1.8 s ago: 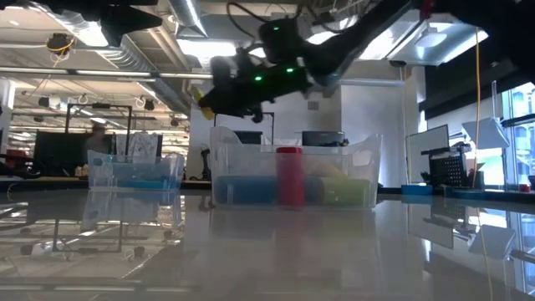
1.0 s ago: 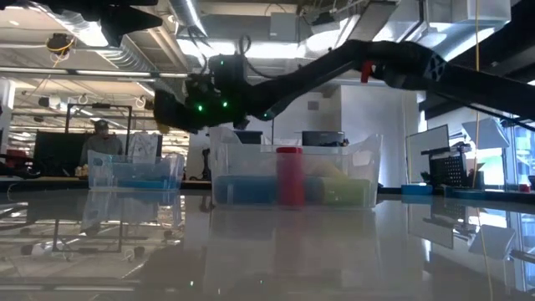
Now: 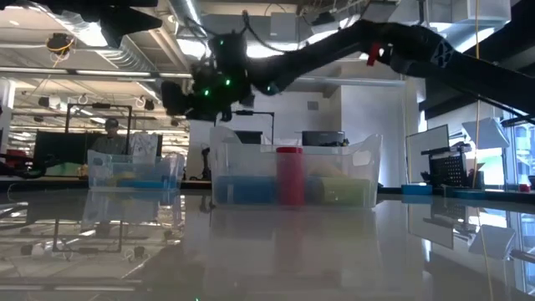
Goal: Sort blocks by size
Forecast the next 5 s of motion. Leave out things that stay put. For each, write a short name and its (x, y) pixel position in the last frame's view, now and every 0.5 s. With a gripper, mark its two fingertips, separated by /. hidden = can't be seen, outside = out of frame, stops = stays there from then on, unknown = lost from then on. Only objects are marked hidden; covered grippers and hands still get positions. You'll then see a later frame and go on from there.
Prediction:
robot's right gripper: (169, 112)/(186, 116) (196, 77)/(213, 82) (222, 36)/(238, 40) (265, 27)/(279, 27) (322, 41)/(334, 35) (370, 61)/(383, 52) (421, 118)/(438, 109) (437, 156)/(447, 151) (438, 167)/(439, 166) (451, 183)/(451, 183) (445, 187)/(446, 186)

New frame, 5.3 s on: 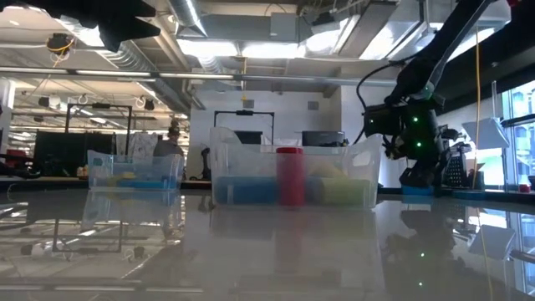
small blue block: (441, 191) (432, 193) (426, 193) (426, 193) (426, 193) (391, 171) (347, 143) (303, 115) (246, 107) (201, 103) (173, 110)
robot's right gripper: (437, 189)/(438, 188) (430, 188)/(430, 188) (425, 165)/(425, 165) (418, 165)/(430, 159) (414, 195)/(435, 192) (419, 198)/(424, 197) (379, 169)/(383, 168) (306, 120)/(310, 122) (249, 115)/(253, 116) (203, 105)/(207, 107) (172, 115)/(177, 117)

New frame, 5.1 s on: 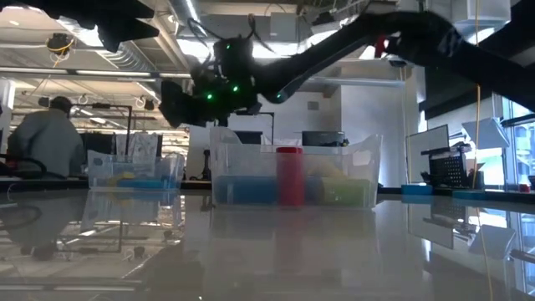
small blue block: (168, 112) (168, 118) (160, 160) (155, 181) stops
robot's right gripper: (169, 116)/(173, 118) (170, 126)/(175, 128) (164, 119)/(178, 125) (194, 80)/(208, 82) (238, 52)/(251, 50) (296, 48)/(308, 44) (338, 84)/(349, 78) (386, 141)/(400, 132) (404, 172)/(411, 167) (407, 178)/(408, 177) (413, 184)/(414, 183)

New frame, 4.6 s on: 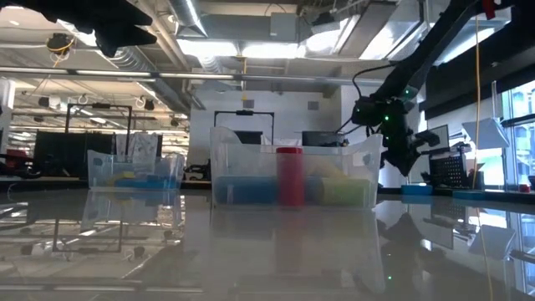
blue rectangular block: (416, 190) (416, 190) (415, 190) (397, 191) (390, 191) (390, 191) (388, 186) (376, 166) (311, 121) (253, 106) (214, 111)
robot's left gripper: (156, 40)/(152, 25) (156, 41)/(152, 26) (156, 40)/(152, 25) (156, 40)/(152, 25) (157, 38)/(153, 22) (157, 37)/(153, 22) (157, 37)/(153, 22) (157, 37)/(153, 22) (158, 34)/(153, 18) (158, 26)/(153, 10) (158, 27)/(153, 10)
robot's right gripper: (404, 176)/(405, 176) (414, 185)/(415, 185) (411, 188)/(411, 188) (394, 192)/(394, 192) (396, 170)/(397, 169) (387, 181)/(397, 176) (390, 196)/(395, 194) (379, 173)/(383, 171) (310, 125)/(314, 126) (250, 110)/(254, 112) (210, 116)/(214, 119)

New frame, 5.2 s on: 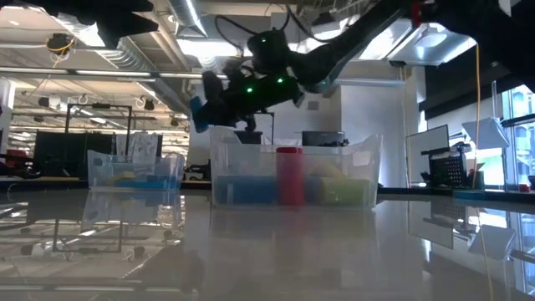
blue rectangular block: (198, 115) (177, 120) (162, 130) (158, 147) (154, 164) (151, 174) stops
robot's right gripper: (193, 117)/(197, 120) (167, 118)/(172, 121) (164, 128)/(169, 130) (162, 132)/(174, 137) (166, 114)/(179, 119) (198, 82)/(206, 84) (250, 29)/(254, 34) (329, 4)/(326, 14) (444, 26)/(437, 35) outside outside

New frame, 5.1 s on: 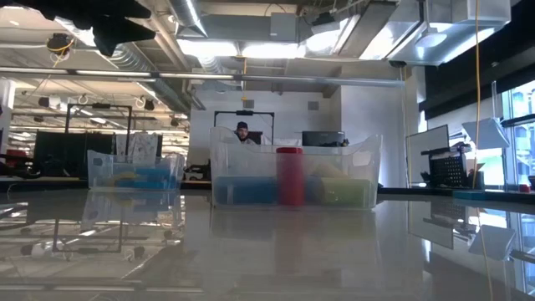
flat red block: hidden hidden hidden hidden hidden hidden (378, 83) (298, 81) (232, 99) (198, 116) (171, 121)
robot's right gripper: outside outside outside outside outside outside (414, 84)/(416, 89) (275, 74)/(282, 78) (223, 92)/(231, 96) (193, 118)/(200, 122) (168, 118)/(176, 121)

